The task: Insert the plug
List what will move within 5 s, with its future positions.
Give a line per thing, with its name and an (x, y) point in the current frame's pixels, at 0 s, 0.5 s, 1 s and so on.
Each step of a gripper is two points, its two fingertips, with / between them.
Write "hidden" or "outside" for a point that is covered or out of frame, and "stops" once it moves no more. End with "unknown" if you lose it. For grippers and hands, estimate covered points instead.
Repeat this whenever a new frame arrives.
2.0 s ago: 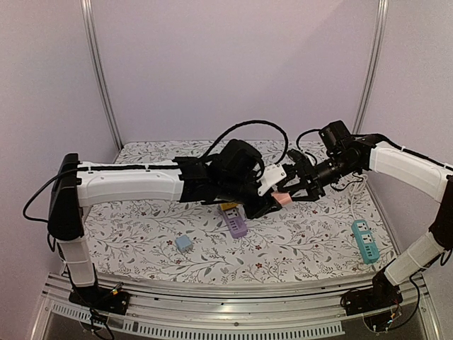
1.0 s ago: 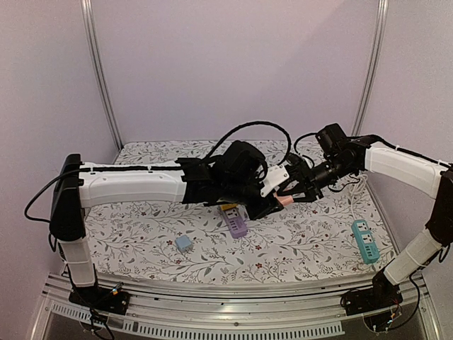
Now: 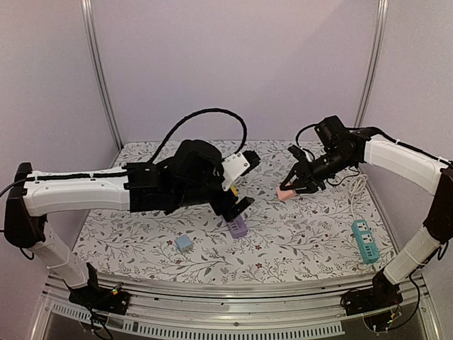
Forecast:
pink plug adapter: (286, 193) (265, 180) (241, 195) (237, 203) (238, 207) (236, 208) (238, 210) (245, 210) stops
purple power strip: (232, 218) (232, 218) (232, 218) (232, 218) (232, 218) (232, 218) (234, 219) (241, 219) stops
yellow cube adapter: (226, 196) (226, 196) (226, 196) (226, 196) (226, 196) (226, 196) (228, 197) (234, 197) stops
robot's left gripper: (231, 171)/(252, 201) (147, 132)/(182, 142) (118, 157)/(150, 163) (113, 166)/(144, 173) (113, 168)/(143, 177) (114, 169)/(144, 179) (114, 170)/(144, 180) (116, 170)/(145, 181) stops
robot's right gripper: (282, 189)/(287, 192) (258, 175)/(264, 177) (236, 193)/(243, 193) (234, 202)/(241, 201) (234, 205)/(241, 204) (232, 206)/(239, 205) (235, 208)/(242, 206) (242, 209)/(249, 207) stops

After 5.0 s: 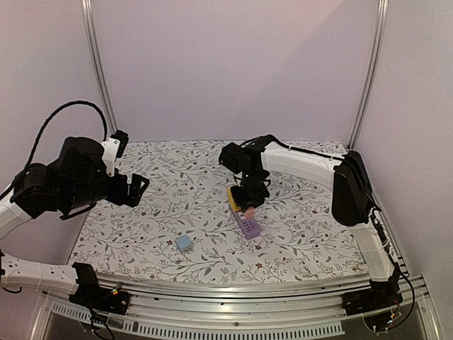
robot's left gripper: (118, 172)/(148, 182) (121, 174)/(151, 183) (124, 172)/(154, 181) (143, 180)/(173, 191) (152, 230)/(177, 236) (165, 229)/(192, 227) (166, 244)/(191, 239) (170, 254)/(191, 243) (180, 250)/(191, 243) (176, 238)/(188, 232) (159, 219)/(172, 214)
robot's right gripper: (245, 211)/(252, 209) (240, 213)/(259, 208) (234, 194)/(262, 188) (248, 176)/(278, 174) (287, 184)/(316, 188) (283, 181)/(312, 189) (290, 191)/(320, 197) (300, 199)/(329, 204) (305, 205)/(334, 210) (337, 203)/(362, 215) (354, 215)/(376, 228)

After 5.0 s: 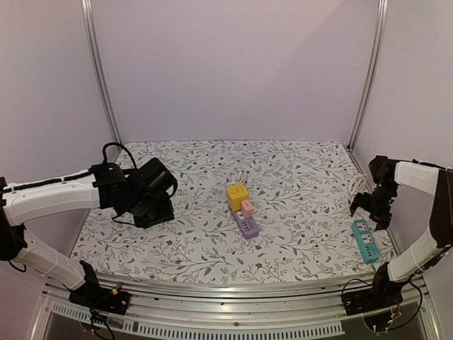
light blue plug adapter: hidden hidden hidden hidden hidden hidden hidden (167, 178) (198, 178) (226, 184) (235, 184)
teal power strip: (365, 241) (361, 240) (348, 238) (333, 232) (312, 221) (290, 218) stops
robot's left gripper: (158, 219)/(171, 214) (148, 217)/(161, 213) (145, 219)/(158, 215) (143, 220)/(156, 216) (139, 218)/(152, 213) (135, 214)/(148, 210) (136, 200)/(149, 198) (164, 180)/(175, 180) (195, 180)/(204, 186) (225, 185)/(233, 196) (230, 185)/(238, 195)
robot's right gripper: (353, 215)/(375, 229) (346, 220)/(366, 232) (338, 222)/(354, 231) (337, 226)/(348, 231) (304, 206)/(316, 210) (284, 208)/(296, 211) (281, 209)/(302, 214) (295, 180)/(320, 187) (266, 153)/(286, 172) (232, 151)/(248, 171) (228, 167)/(242, 184)

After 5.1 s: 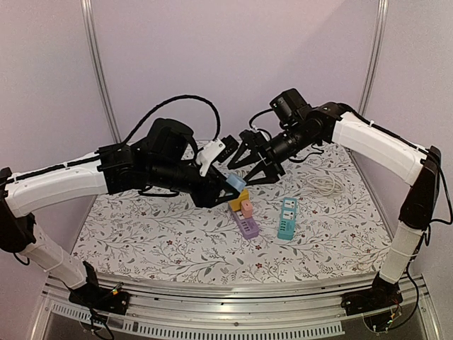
light blue plug adapter: (236, 183) (239, 190) (239, 191) (239, 191) (239, 192) (241, 188) (250, 179) (264, 188) (282, 206) (294, 208) (294, 210)
robot's left gripper: (230, 185)/(238, 195) (232, 189)/(240, 199) (232, 189)/(240, 198) (232, 190)/(240, 199) (230, 187)/(242, 201) (208, 177)/(228, 198) (183, 169)/(206, 189) (158, 177)/(181, 196) (143, 179)/(167, 197) (142, 181)/(165, 199) (146, 184)/(170, 201)
robot's right gripper: (229, 169)/(242, 185) (230, 182)/(241, 193) (232, 184)/(240, 193) (234, 188)/(240, 193) (234, 188)/(240, 193) (238, 184)/(245, 189) (245, 174)/(253, 177) (257, 182)/(265, 185) (282, 207)/(290, 209) (291, 204)/(299, 205) (291, 207)/(299, 209)

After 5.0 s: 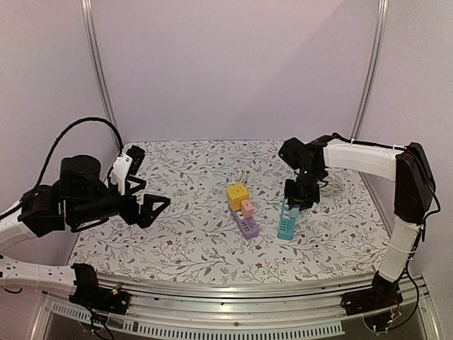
robot's left gripper: (146, 184)/(170, 201) (147, 185)/(171, 202) (147, 185)/(171, 201) (146, 185)/(170, 201) (148, 186)/(172, 203) (150, 184)/(174, 200) (153, 184)/(178, 199) (157, 182)/(183, 195) (157, 181)/(183, 194) (156, 180)/(183, 192) (158, 177)/(184, 190)
robot's right gripper: (291, 207)/(299, 209) (291, 208)/(298, 210) (291, 210)/(298, 212) (290, 211)/(298, 213) (289, 214)/(297, 215) (289, 214)/(297, 215) (290, 214)/(297, 216) (286, 211)/(293, 212) (285, 214)/(292, 214) (285, 213)/(292, 213) (285, 210)/(294, 211)

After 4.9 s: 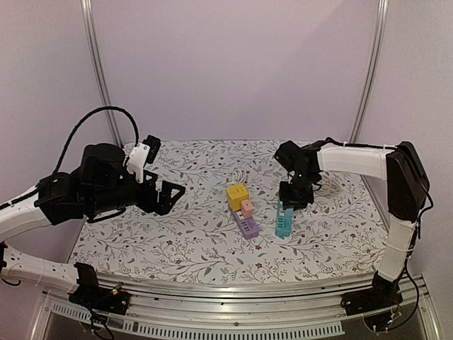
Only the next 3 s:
robot's left gripper: (158, 178)/(184, 190) (156, 175)/(182, 188) (153, 173)/(179, 187) (147, 161)/(174, 176) (116, 140)/(149, 148) (98, 140)/(131, 141) (101, 142)/(134, 143)
robot's right gripper: (285, 211)/(293, 212) (282, 210)/(303, 212) (279, 186)/(307, 190) (291, 139)/(320, 150) (338, 105)/(363, 125) (349, 101)/(372, 123) (336, 100)/(361, 118)

